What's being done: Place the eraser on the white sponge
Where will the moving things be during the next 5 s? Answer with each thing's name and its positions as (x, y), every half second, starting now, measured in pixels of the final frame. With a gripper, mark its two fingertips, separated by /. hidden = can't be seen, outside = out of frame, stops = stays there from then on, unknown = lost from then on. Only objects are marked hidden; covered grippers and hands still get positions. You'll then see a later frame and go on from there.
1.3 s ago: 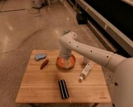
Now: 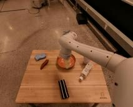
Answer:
black eraser with white stripes: (64, 89) (64, 89) (64, 89) (64, 89) (64, 89) (64, 89) (64, 90) (62, 89) (55, 82) (47, 75) (44, 72)
robot's right gripper: (66, 67)/(58, 57) (66, 67)/(58, 57) (66, 68)/(57, 58) (69, 74)/(56, 68) (68, 80)/(54, 77) (67, 83)/(54, 81) (67, 84)/(56, 83) (62, 83)/(59, 83) (54, 75)/(53, 75) (46, 68)/(45, 68) (44, 66)/(43, 66)

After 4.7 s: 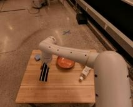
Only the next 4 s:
black eraser with white stripes: (44, 72) (44, 72) (45, 66) (45, 60) (43, 56) (41, 54) stops
robot's right gripper: (44, 66)/(43, 66) (44, 66)/(43, 66) (45, 61)/(44, 60) (44, 55)/(44, 54) (42, 51)/(41, 51) (40, 50)/(38, 49) (42, 52)/(34, 50) (44, 52)/(33, 49) (44, 52)/(33, 49)

